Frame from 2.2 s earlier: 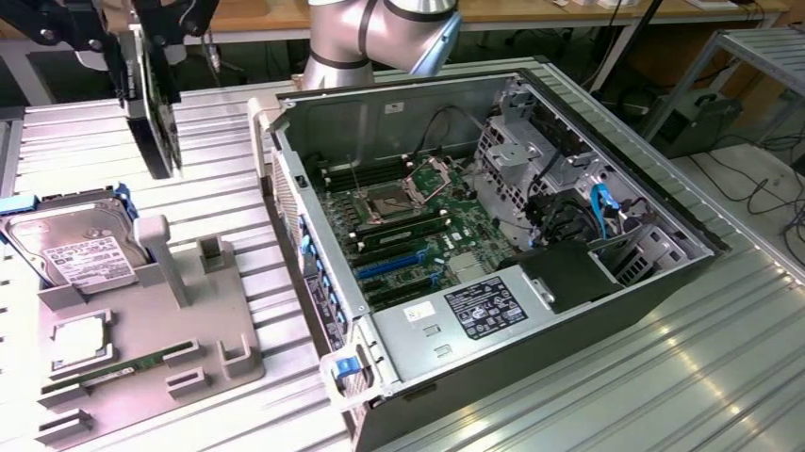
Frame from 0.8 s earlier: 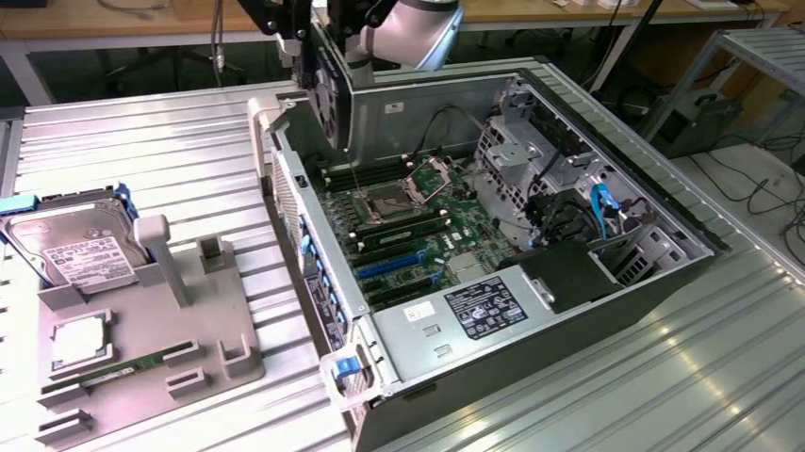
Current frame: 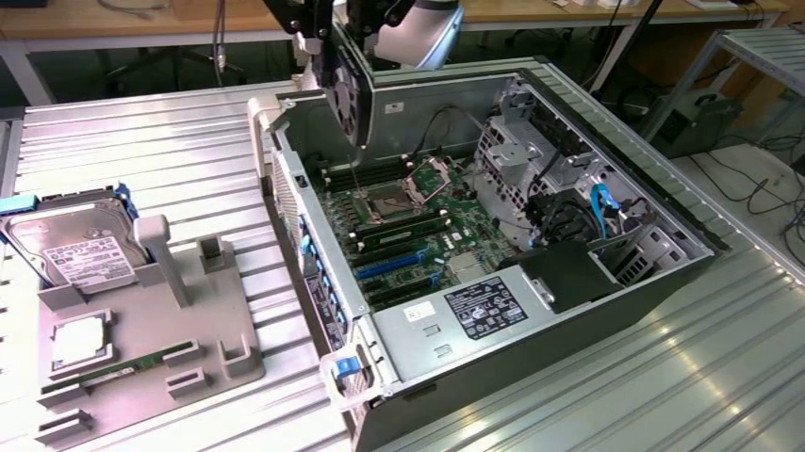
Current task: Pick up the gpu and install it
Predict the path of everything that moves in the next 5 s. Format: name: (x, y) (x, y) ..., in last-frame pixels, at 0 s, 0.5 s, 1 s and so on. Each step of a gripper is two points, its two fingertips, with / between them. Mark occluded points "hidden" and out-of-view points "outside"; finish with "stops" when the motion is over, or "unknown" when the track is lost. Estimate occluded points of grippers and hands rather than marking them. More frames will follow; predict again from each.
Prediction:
graphics card with fan: (348, 75) (358, 74) (366, 73) (372, 72) (379, 71) (387, 70) (396, 69) (411, 68) (429, 66) (447, 64) (469, 62)
gripper: (351, 80)/(329, 83) (361, 79)/(338, 82) (369, 79)/(347, 81) (375, 78)/(354, 80) (381, 77)/(360, 80) (389, 76)/(369, 79) (398, 76)/(378, 78) (409, 75)/(388, 77) (428, 73)/(409, 76) (449, 72)/(431, 74) (471, 70)/(453, 72)

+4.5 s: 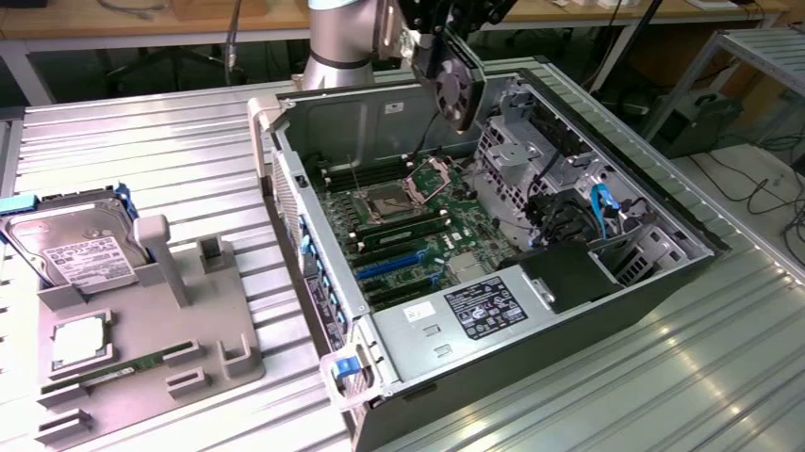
graphics card with fan: (447, 64) (469, 62) (487, 61) (501, 60) (515, 60) (526, 59) (526, 59) (524, 58) (522, 56) stops
gripper: (449, 72)/(431, 74) (471, 70)/(453, 72) (488, 69)/(471, 71) (509, 67)/(492, 69) (525, 66)/(509, 68) stops

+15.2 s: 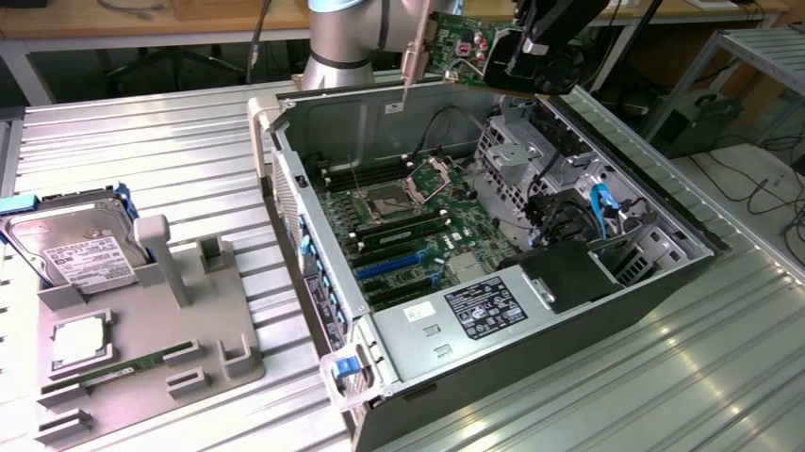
graphics card with fan: (493, 54) (493, 55) (492, 56) (492, 56) (491, 58) (491, 59) (491, 60) (491, 62) (491, 65) stops

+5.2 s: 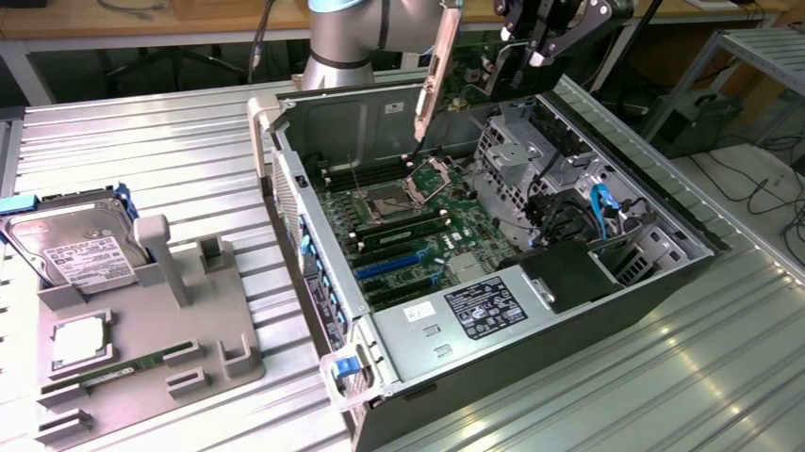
graphics card with fan: (491, 73) (489, 78) (488, 81) (487, 85) (485, 89) (484, 93) (482, 97) (481, 100) (479, 104) (477, 108) (476, 113)
gripper: (507, 76)/(519, 87) (505, 80)/(517, 91) (504, 84)/(516, 95) (503, 88)/(514, 99) (501, 91)/(513, 102) (500, 95)/(511, 106) (499, 98)/(510, 108) (498, 101)/(509, 111) (496, 104)/(507, 115) (495, 108)/(506, 119) (493, 112)/(504, 122)

